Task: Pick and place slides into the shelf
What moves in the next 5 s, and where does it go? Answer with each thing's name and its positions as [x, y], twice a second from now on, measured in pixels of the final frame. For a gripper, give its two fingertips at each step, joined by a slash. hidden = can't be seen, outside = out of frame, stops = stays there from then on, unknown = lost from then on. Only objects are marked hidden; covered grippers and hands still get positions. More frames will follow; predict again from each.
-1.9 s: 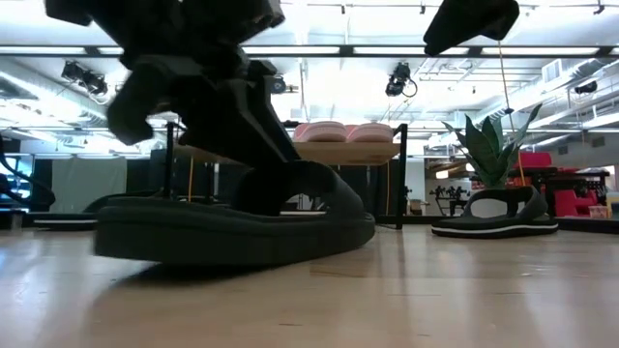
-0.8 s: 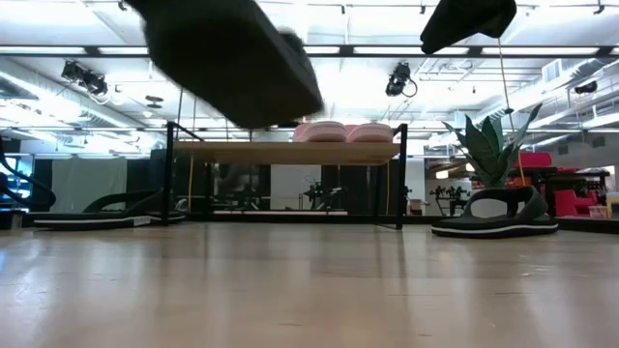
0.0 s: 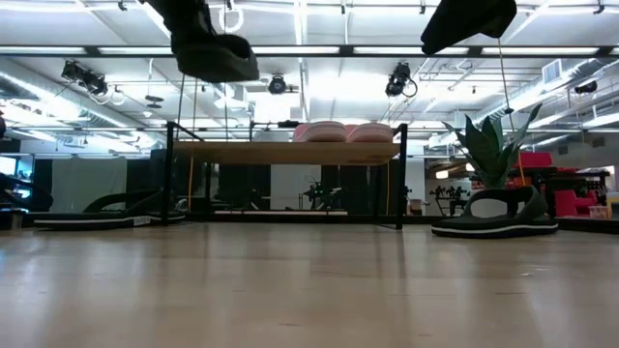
black slide sandal: [217, 58] [220, 92] [227, 122] [215, 128] [207, 130] stops
robot's left gripper: [226, 54]/[226, 54] [224, 85]/[224, 85] [233, 117]/[233, 117] [220, 128]/[220, 129] [215, 127]/[214, 135] [215, 111]/[210, 128] [209, 67]/[201, 89] [262, 77]/[257, 85] [256, 53]/[243, 38] stops
robot's right gripper: [423, 42]/[424, 52] [423, 42]/[424, 52] [423, 42]/[424, 52] [423, 42]/[424, 52] [423, 41]/[424, 52] [423, 41]/[424, 52] [419, 41]/[422, 51] outside/[518, 14] outside outside outside

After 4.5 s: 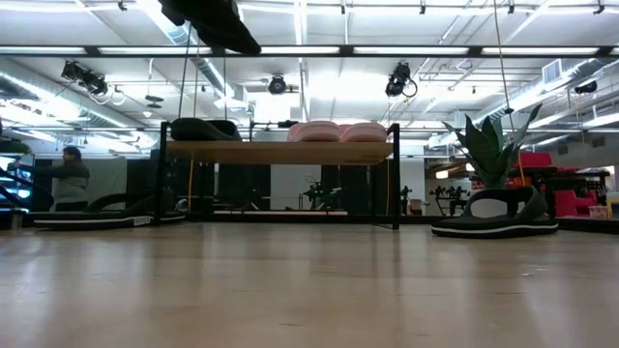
robot's left gripper: [258, 52]/[246, 38] [258, 51]/[247, 38] [258, 51]/[247, 38] [258, 51]/[247, 38] [258, 51]/[247, 38] [258, 51]/[247, 37] [267, 40]/[258, 25] [277, 22]/[271, 2] stops

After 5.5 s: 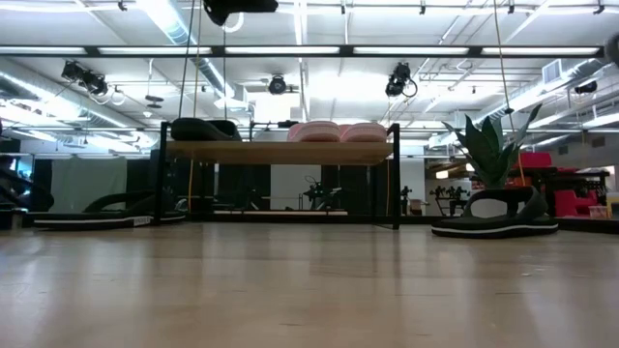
black slide sandal: hidden hidden [310, 36] [280, 75] [265, 103] [269, 124] [266, 124] [261, 125] stops
robot's left gripper: [275, 7]/outside outside outside outside [201, 8]/[201, 7] [201, 9]/[201, 8] [201, 8]/[201, 8] [201, 10]/[201, 10] [195, 20]/[195, 20] [197, 17]/[197, 17] [199, 14]/[199, 13]
robot's right gripper: outside outside [288, 25]/[289, 25] [268, 57]/[268, 57] [262, 96]/[262, 95] [263, 122]/[265, 118] [261, 120]/[267, 112] [261, 127]/[267, 120] [257, 102]/[264, 98] [252, 84]/[252, 85] [249, 115]/[249, 115]

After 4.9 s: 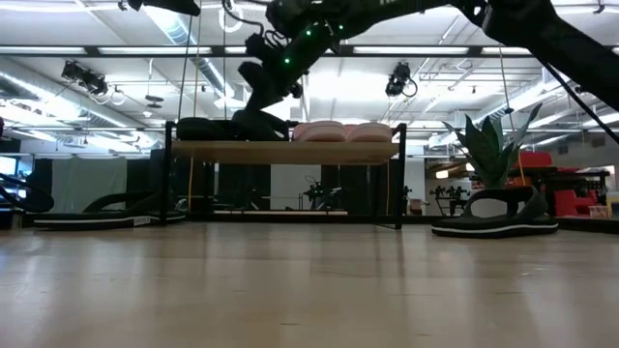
robot's left gripper: [199, 14]/[199, 13] [199, 14]/[199, 14] [199, 14]/[199, 14] [198, 15]/[198, 14] [169, 50]/[169, 50] [119, 97]/[121, 97] [91, 158]/[95, 162] [109, 154]/[122, 158] [125, 170]/[137, 175] [118, 188]/[129, 195] [117, 199]/[127, 206]
robot's right gripper: [246, 110]/[246, 110] [254, 131]/[254, 131] [255, 143]/[255, 143] [249, 115]/[249, 115] [270, 68]/[270, 68] [301, 94]/[301, 94] [316, 81]/[316, 81] [312, 89]/[312, 89] stops

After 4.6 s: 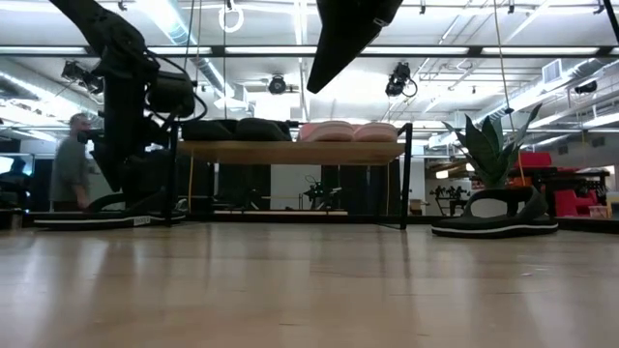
black flip-flop with white stripe: [110, 213] [110, 213] [84, 182] [83, 143] [111, 154] [138, 194] [156, 218] [158, 218] [155, 219] [148, 220] [100, 225]
robot's left gripper: [117, 190]/[129, 197] [119, 202]/[126, 206] [71, 176]/[71, 177] [74, 135]/[74, 135] [148, 179]/[148, 179] [174, 194]/[178, 196] [151, 204]/[161, 205] [160, 143]/[164, 142] [163, 176]/[163, 176] [151, 229]/[151, 229] [76, 238]/[76, 237]
robot's right gripper: [314, 89]/[314, 89] [315, 90]/[315, 90] [315, 90]/[315, 90] [315, 90]/[315, 90] [315, 90]/[315, 90] [315, 89]/[316, 89] [316, 89]/[316, 89] [316, 89]/[316, 89] [313, 78]/[313, 78] [305, 79]/[305, 79] [305, 79]/[305, 79]

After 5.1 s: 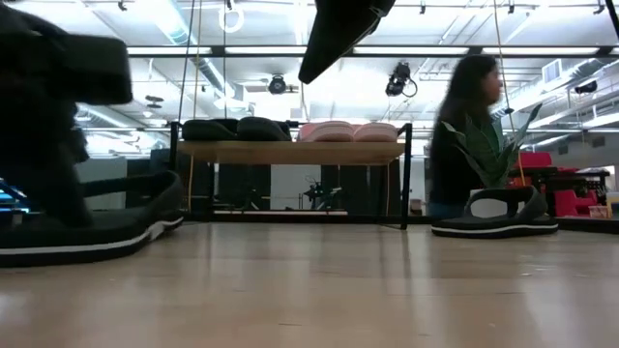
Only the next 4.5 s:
black flip-flop with white stripe: [85, 226] [73, 225] [73, 225] [90, 224] [107, 222] [114, 221] [125, 222] [192, 216] [206, 215] [204, 216]
robot's left gripper: [53, 235]/[53, 235] outside outside [44, 236]/[44, 236] [82, 218]/[82, 218] [48, 142]/[48, 142] [38, 228]/[38, 228] [163, 214]/[163, 214] [183, 213]/[183, 213] [177, 213]/[177, 213]
robot's right gripper: [305, 79]/[305, 79] [304, 80]/[305, 80] [304, 80]/[305, 80] [303, 81]/[304, 81] [302, 83]/[302, 83] [304, 84]/[304, 84] [303, 83]/[303, 83] [301, 83]/[302, 83] [323, 160]/[323, 160] [278, 182]/[278, 182]

